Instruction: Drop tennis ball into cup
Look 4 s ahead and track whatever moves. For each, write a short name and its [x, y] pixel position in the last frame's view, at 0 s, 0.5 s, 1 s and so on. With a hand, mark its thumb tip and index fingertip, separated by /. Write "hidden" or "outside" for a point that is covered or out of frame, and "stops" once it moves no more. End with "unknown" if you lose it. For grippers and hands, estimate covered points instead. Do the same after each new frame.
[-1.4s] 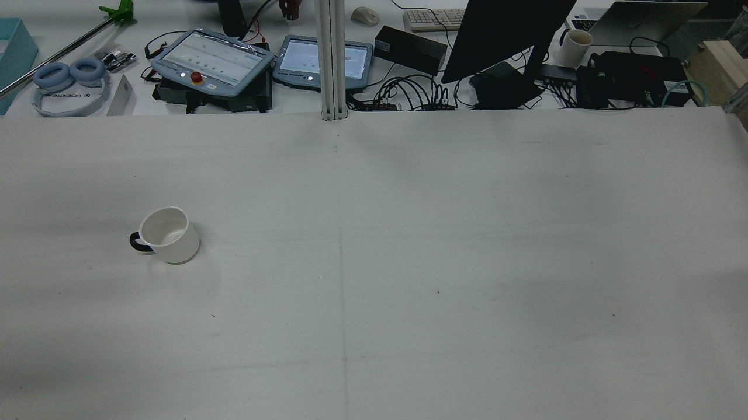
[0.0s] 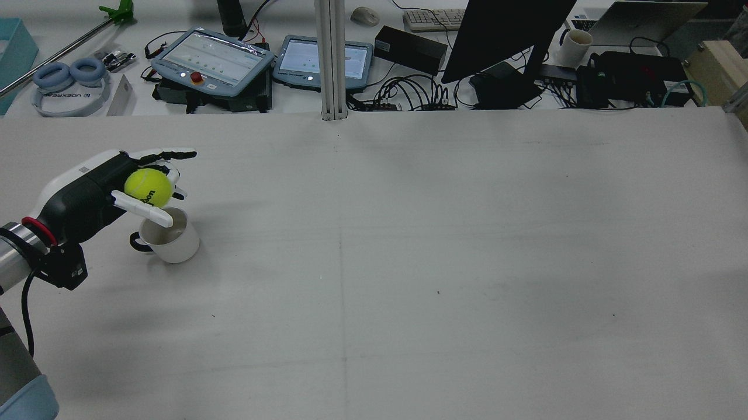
yellow tennis ball: [148, 189] [174, 181] [164, 182] [170, 198] [174, 223] [170, 232] stops
robot hand: [171, 223]/[195, 154] [196, 210]/[214, 149] [185, 206]/[204, 147] [178, 200]/[190, 141] [169, 201]/[178, 139] [162, 169]/[161, 106] [133, 71]/[124, 1] outside outside

